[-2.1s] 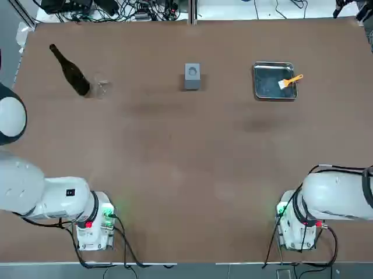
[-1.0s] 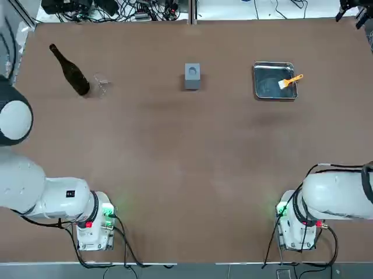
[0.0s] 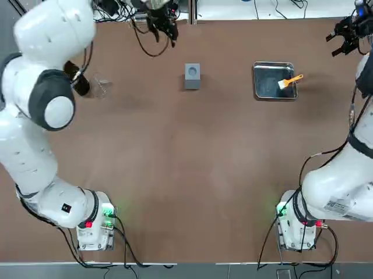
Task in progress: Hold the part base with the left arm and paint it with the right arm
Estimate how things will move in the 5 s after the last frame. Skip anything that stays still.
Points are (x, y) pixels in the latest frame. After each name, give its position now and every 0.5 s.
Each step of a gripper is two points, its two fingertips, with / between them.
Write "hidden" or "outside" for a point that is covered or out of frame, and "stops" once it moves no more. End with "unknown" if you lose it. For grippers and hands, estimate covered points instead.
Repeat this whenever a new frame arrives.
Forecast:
orange-handled paintbrush: (290, 81) (290, 81) (290, 81) (290, 81) (290, 81) (290, 82) (289, 82) (291, 79) (296, 71) (292, 62) (291, 71)
left gripper: (158, 42)/(174, 47) (175, 58)/(184, 59) (184, 64)/(187, 59) (183, 65)/(188, 60) (183, 66)/(187, 61) (184, 68)/(188, 62) (186, 70)/(191, 63) stops
right gripper: (326, 40)/(333, 55) (313, 49)/(316, 64) (306, 58)/(308, 71) (302, 66)/(304, 75) (299, 71)/(301, 77) (297, 74)/(299, 78) (296, 76)/(297, 79) (297, 73)/(298, 76) (303, 62)/(304, 65) (298, 53)/(300, 55) (296, 61)/(298, 63)

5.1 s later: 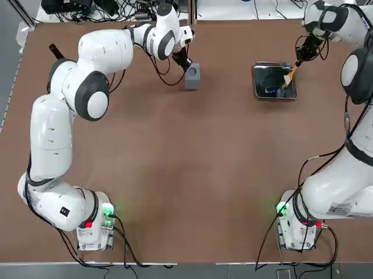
orange-handled paintbrush: (291, 74) (276, 74) (259, 72) (270, 75) (270, 63) (270, 51) (267, 42) (248, 43) (230, 45) (220, 54) (211, 62)
right gripper: (295, 64)/(298, 66) (279, 65)/(281, 66) (261, 65)/(263, 66) (274, 65)/(277, 66) (276, 53)/(278, 54) (277, 41)/(278, 43) (274, 32)/(275, 35) (255, 37)/(257, 40) (237, 41)/(238, 45) (228, 50)/(228, 53) (218, 59)/(219, 62)

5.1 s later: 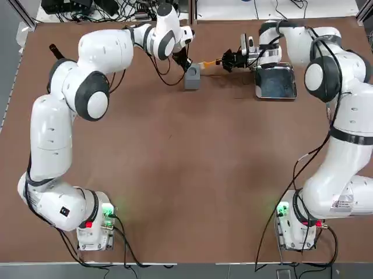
orange-handled paintbrush: (209, 64) (208, 72) (208, 80) (208, 83) (209, 77) (209, 67) (213, 53) (232, 44) (264, 47) (285, 60) (290, 72)
left gripper: (185, 71)/(191, 63) (185, 71)/(191, 63) (185, 71)/(191, 63) (185, 71)/(191, 63) (185, 71)/(191, 63) (185, 71)/(191, 63) (185, 71)/(191, 63) (185, 71)/(191, 63) (185, 71)/(191, 63) (185, 71)/(191, 62) (167, 59)/(176, 54)
right gripper: (216, 60)/(217, 64) (216, 69)/(216, 72) (215, 77)/(216, 80) (216, 80)/(217, 83) (216, 74)/(217, 77) (216, 64)/(216, 67) (220, 50)/(220, 53) (239, 40)/(240, 43) (272, 41)/(273, 44) (293, 54)/(294, 57) (298, 66)/(299, 69)

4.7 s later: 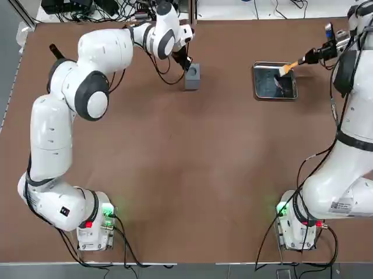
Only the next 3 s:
orange-handled paintbrush: (290, 67) (290, 76) (291, 82) stops
left gripper: (185, 71)/(191, 62) (155, 50)/(167, 49) (131, 34)/(147, 39) outside outside outside outside
right gripper: (298, 61)/(299, 64) (298, 70)/(299, 73) (298, 77)/(299, 80) (298, 77)/(300, 80) (300, 74)/(302, 80) (315, 62)/(322, 67) (329, 49)/(339, 52)

